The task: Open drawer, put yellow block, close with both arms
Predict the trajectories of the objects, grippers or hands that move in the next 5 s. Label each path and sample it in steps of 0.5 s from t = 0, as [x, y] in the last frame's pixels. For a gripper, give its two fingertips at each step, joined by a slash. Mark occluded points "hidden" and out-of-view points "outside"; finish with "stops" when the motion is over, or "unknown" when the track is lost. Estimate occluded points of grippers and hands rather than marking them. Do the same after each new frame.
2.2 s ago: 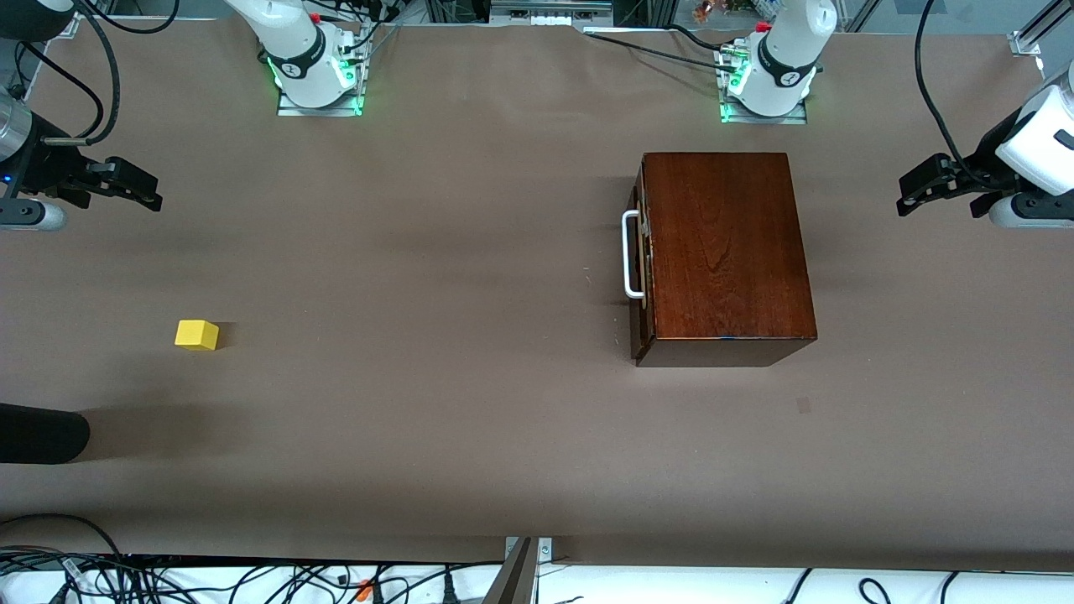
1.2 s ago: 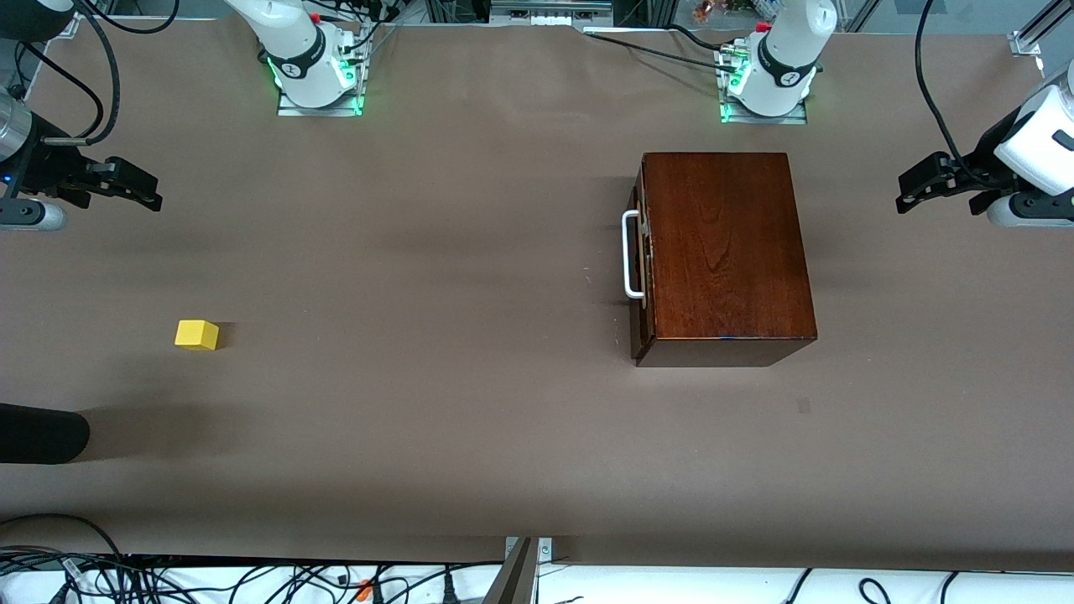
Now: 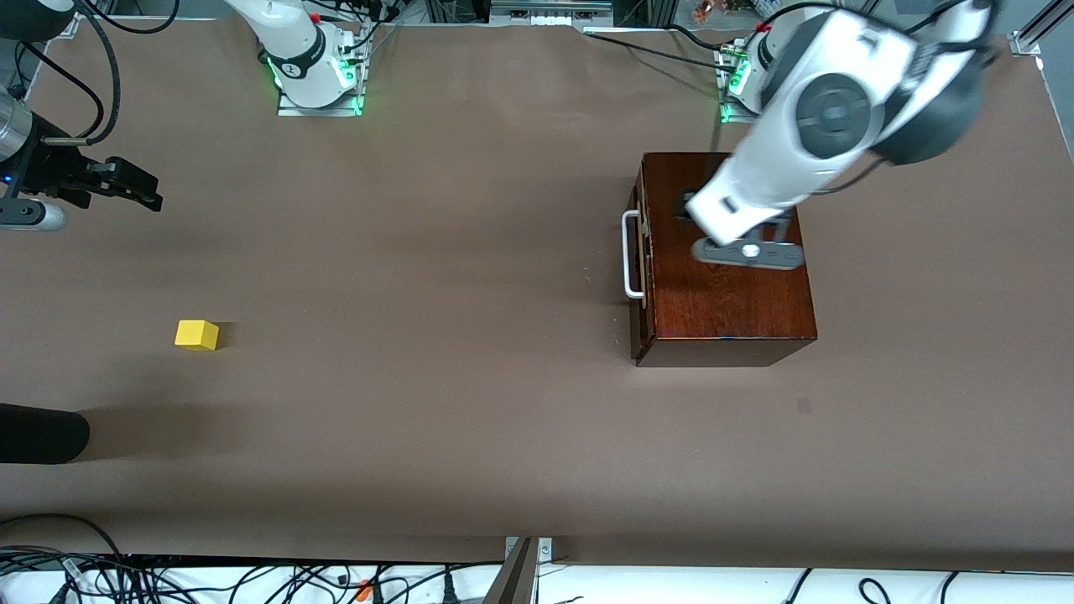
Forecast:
wooden drawer with white handle: [713, 257] [713, 257] [713, 257] [713, 257] [713, 257] [711, 257] [702, 257] [685, 257] [676, 257] stops
robot's left gripper: [684, 219]/[741, 224] [588, 223]/[639, 225] [583, 241]/[631, 240] [587, 248]/[634, 248] [590, 251]/[636, 251] [584, 251]/[629, 249] [570, 252]/[615, 249] [554, 254]/[599, 251] [540, 255]/[586, 253] stops
robot's right gripper: [90, 202]/[156, 205] [90, 202]/[156, 205] [90, 202]/[156, 205] [90, 202]/[156, 205] [90, 202]/[156, 205] [90, 202]/[156, 205] [90, 202]/[156, 205] [90, 202]/[156, 205] [90, 202]/[156, 206] [64, 202]/[129, 206] outside/[55, 236]

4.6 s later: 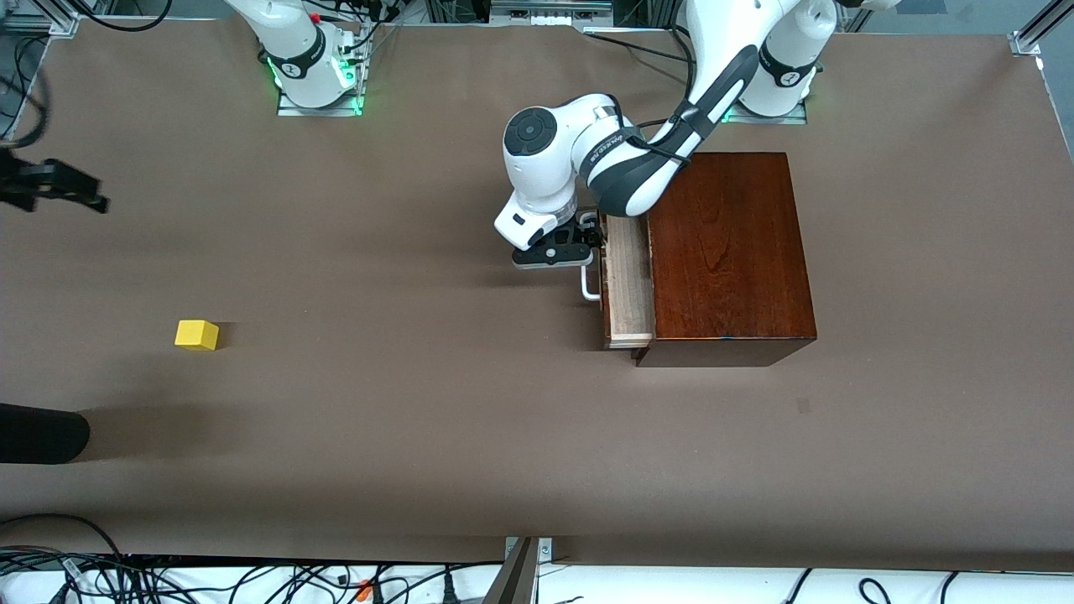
yellow block: [196, 336] [196, 336] [196, 336] [196, 336] [196, 336] [196, 336] [195, 336] [172, 328] [113, 268] [190, 207] [343, 172]
robot's left gripper: [538, 256]/[584, 253] [534, 253]/[583, 248] [583, 227]/[640, 219] [729, 235]/[796, 233] [839, 222]/[908, 231] [899, 211]/[971, 217] stops
robot's right gripper: [38, 205]/[104, 207] outside/[60, 244] [59, 293]/[115, 292] [126, 306]/[173, 309] [152, 316]/[196, 320] [164, 329]/[208, 333] [176, 337]/[211, 337] [167, 335]/[193, 334] [91, 270]/[122, 266] [172, 208]/[205, 214] [332, 162]/[359, 183]

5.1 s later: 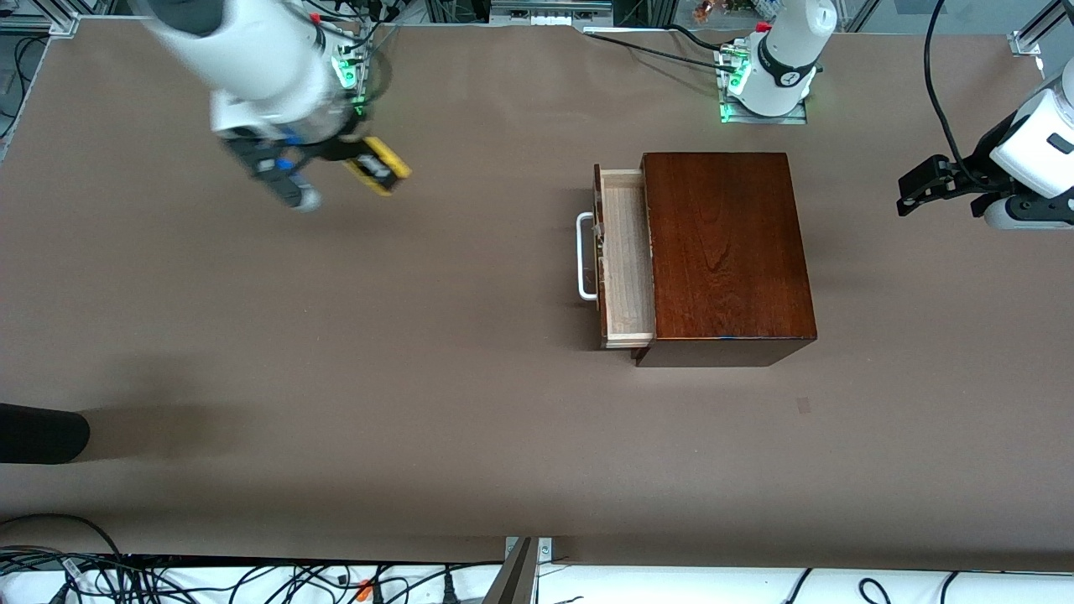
yellow block: [379, 166] [524, 160] [578, 177] [615, 190] [624, 202] [622, 209] [621, 211] [621, 211] [621, 211] [621, 211] hidden
robot's left gripper: [902, 208]/[971, 209] [902, 208]/[971, 209] [902, 208]/[971, 209] [902, 208]/[971, 209] [902, 207]/[971, 207] [902, 207]/[971, 207] [902, 206]/[971, 207] [901, 205]/[970, 206] [810, 177]/[876, 192] [694, 165]/[745, 198] [620, 197]/[649, 246]
robot's right gripper: [371, 161]/[396, 184] [513, 150]/[525, 179] [584, 165]/[588, 194] [618, 174]/[620, 202] [622, 192]/[622, 218] [618, 201]/[618, 226] [620, 188]/[619, 232] [576, 159]/[585, 210] [414, 165]/[457, 210] [231, 176]/[293, 197] [106, 194]/[173, 197]

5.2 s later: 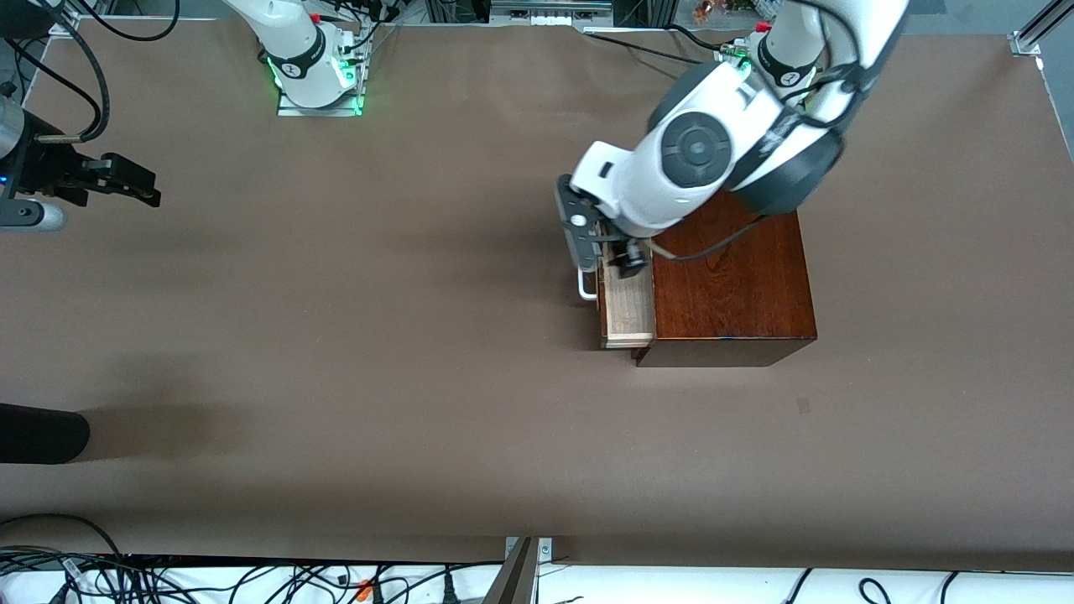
wooden drawer with white handle: [668, 257] [668, 257] [668, 257] [673, 257] [692, 257] [710, 257] stops
robot's left gripper: [600, 209]/[615, 261] [571, 234]/[565, 282] [568, 242]/[558, 287] [572, 243]/[564, 287] [598, 242]/[594, 288] [618, 244]/[617, 290] [620, 243]/[621, 290] [594, 218]/[603, 267] [685, 200]/[714, 250] [801, 192]/[852, 235] [893, 199]/[969, 215]

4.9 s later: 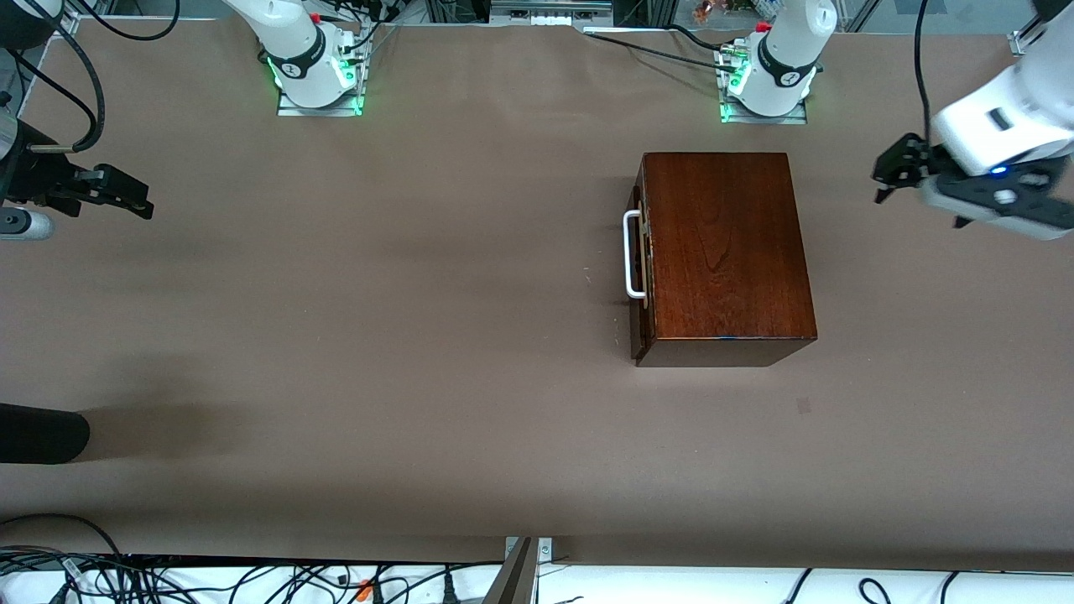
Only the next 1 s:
robot's left gripper: [879, 197]/[952, 221] [924, 206]/[999, 211] [924, 202]/[996, 203]

